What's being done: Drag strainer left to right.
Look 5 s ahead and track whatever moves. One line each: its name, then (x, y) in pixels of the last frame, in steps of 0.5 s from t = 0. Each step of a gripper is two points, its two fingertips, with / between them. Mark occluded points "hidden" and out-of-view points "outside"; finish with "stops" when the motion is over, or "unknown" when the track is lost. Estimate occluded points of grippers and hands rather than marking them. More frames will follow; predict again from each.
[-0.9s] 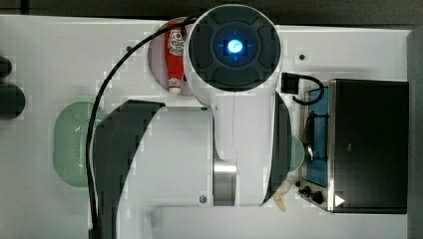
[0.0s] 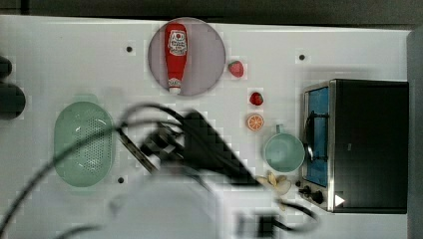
green oval strainer: (84, 143) (84, 143) (84, 143) (84, 143) (97, 145) (105, 140) (122, 136) (141, 134) (169, 134) (202, 139) (225, 143)
gripper: (210, 186)/(174, 143) (112, 172)/(92, 140) (77, 174)/(65, 143) (93, 167)/(88, 139) (118, 158)/(118, 132) (126, 151)/(126, 125) (136, 147)/(137, 121) (159, 148)/(161, 122) (186, 149)/(190, 124) (216, 152)/(218, 127) (238, 157)/(240, 132)

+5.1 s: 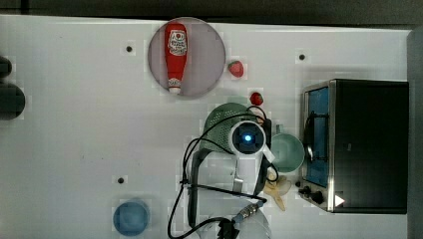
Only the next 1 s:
gripper: (243, 157)/(245, 131) (241, 154)/(237, 127) (233, 158)/(215, 128)

